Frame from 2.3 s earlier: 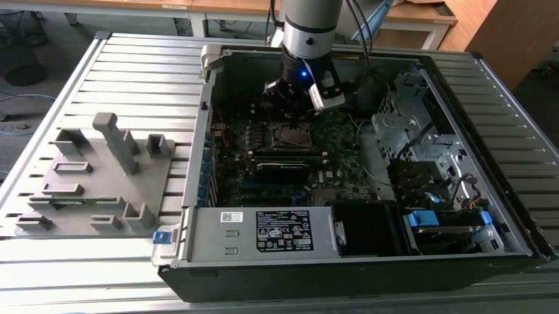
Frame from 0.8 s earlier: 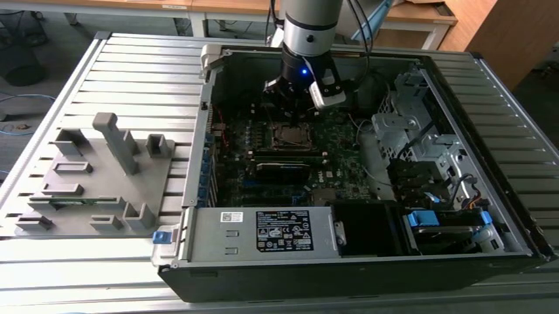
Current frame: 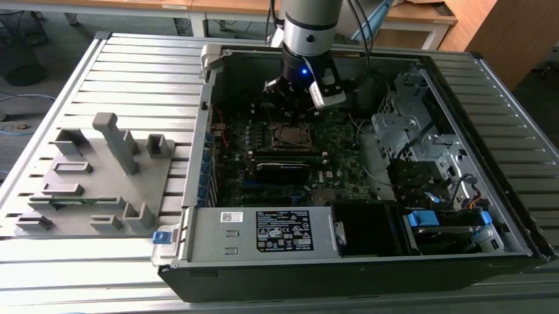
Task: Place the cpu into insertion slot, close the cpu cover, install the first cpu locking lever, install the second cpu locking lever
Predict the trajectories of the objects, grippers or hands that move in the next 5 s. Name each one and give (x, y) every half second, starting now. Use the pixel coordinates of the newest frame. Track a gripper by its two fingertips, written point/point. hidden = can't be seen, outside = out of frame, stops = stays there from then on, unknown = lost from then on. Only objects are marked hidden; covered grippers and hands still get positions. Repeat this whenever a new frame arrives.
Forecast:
gripper: (296, 126)/(296, 126) (293, 126)/(293, 126) (288, 126)/(288, 126) (287, 126)/(287, 126) (287, 126)/(287, 126) (287, 126)/(287, 126) (286, 126)/(285, 126) stops

